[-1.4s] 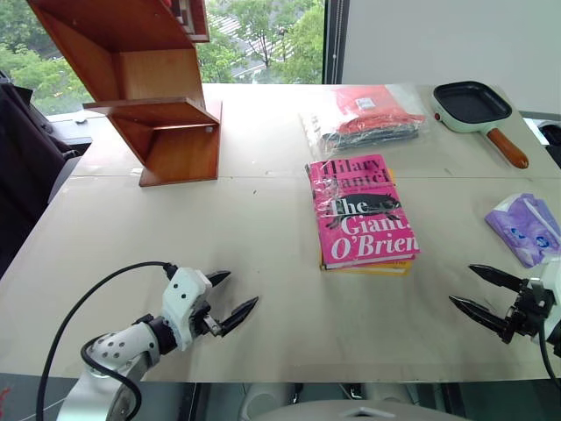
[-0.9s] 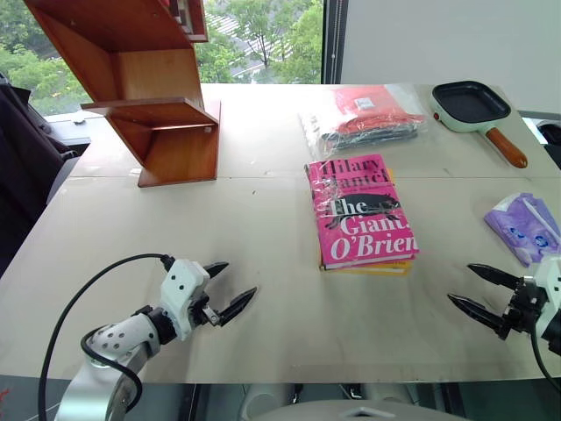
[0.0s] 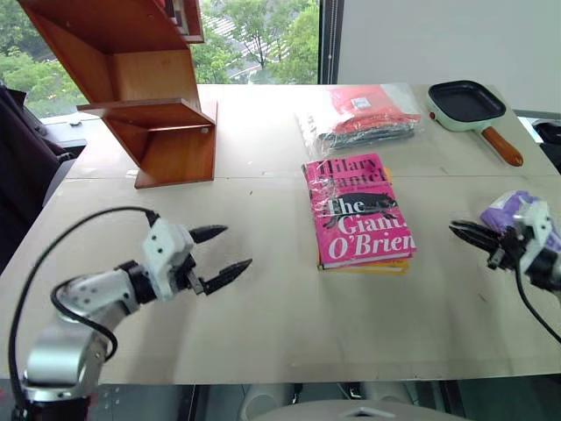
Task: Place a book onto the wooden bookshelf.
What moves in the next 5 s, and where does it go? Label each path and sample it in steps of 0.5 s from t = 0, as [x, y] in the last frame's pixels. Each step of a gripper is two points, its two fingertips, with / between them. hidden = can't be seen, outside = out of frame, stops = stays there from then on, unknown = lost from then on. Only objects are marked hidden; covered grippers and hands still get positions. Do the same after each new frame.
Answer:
pink book: [358, 210] [350, 210] [340, 212] [337, 212] [338, 212] [343, 213] [320, 152] [210, 26] [136, 49] [151, 67] [151, 73]
left gripper: [228, 227]/[252, 260] [224, 213]/[243, 250] [222, 208]/[241, 246] [248, 224]/[264, 233] [295, 225]/[303, 207] [315, 215]/[320, 204] [291, 160]/[295, 155] [180, 37]/[189, 50] [116, 54]/[120, 70] [158, 61]/[162, 75] [161, 67]/[164, 80]
right gripper: [449, 226]/[451, 221] [408, 202]/[409, 196] [377, 200]/[377, 193] [407, 204]/[408, 199] [432, 263]/[441, 225] [444, 265]/[462, 220] [447, 234]/[466, 192] [449, 175]/[458, 137] [423, 170]/[426, 131] [418, 173]/[426, 132] [422, 174]/[432, 133]

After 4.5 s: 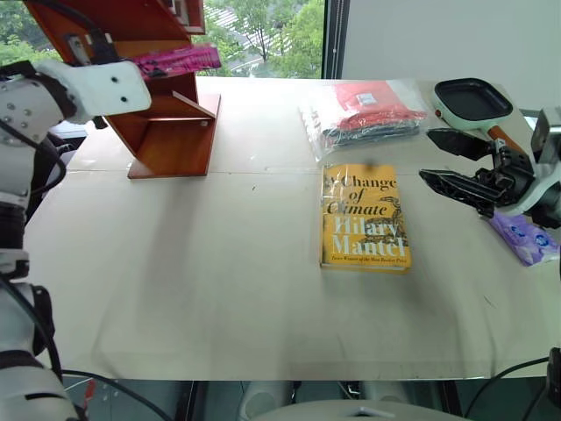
pink book: [151, 67] [151, 73] [141, 75] [140, 82] [139, 84] [136, 85] [136, 85] [136, 84] [136, 84] [146, 83] [146, 83]
left gripper: [158, 61]/[162, 75] [161, 67]/[164, 80] [150, 69]/[153, 85] [105, 57]/[121, 94] [65, 42]/[104, 113] [49, 41]/[101, 114] [32, 43]/[88, 114] [39, 31]/[94, 96] [145, 4]/[186, 57] [299, 124]/[334, 139] [248, 79]/[293, 82]
right gripper: [418, 173]/[426, 132] [422, 174]/[432, 133] [422, 178]/[434, 139] [425, 178]/[437, 138] [425, 176]/[437, 138] [425, 176]/[437, 138] [425, 179]/[438, 141] [425, 182]/[438, 144] [425, 186]/[438, 146] [439, 185]/[453, 147] [437, 183]/[451, 145]

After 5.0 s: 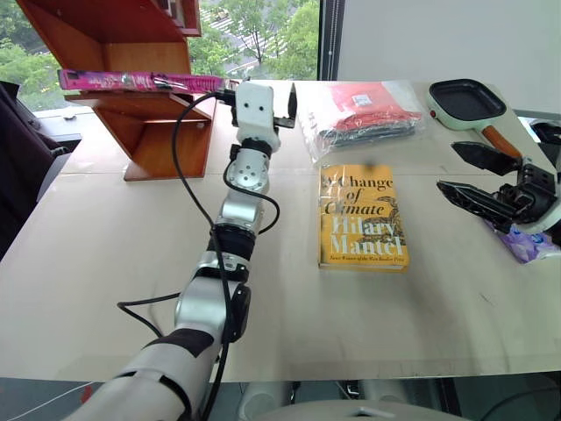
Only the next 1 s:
pink book: [146, 83] [145, 82] [123, 80]
left gripper: [248, 79]/[293, 82] [231, 79]/[242, 81] [211, 79]/[220, 81]

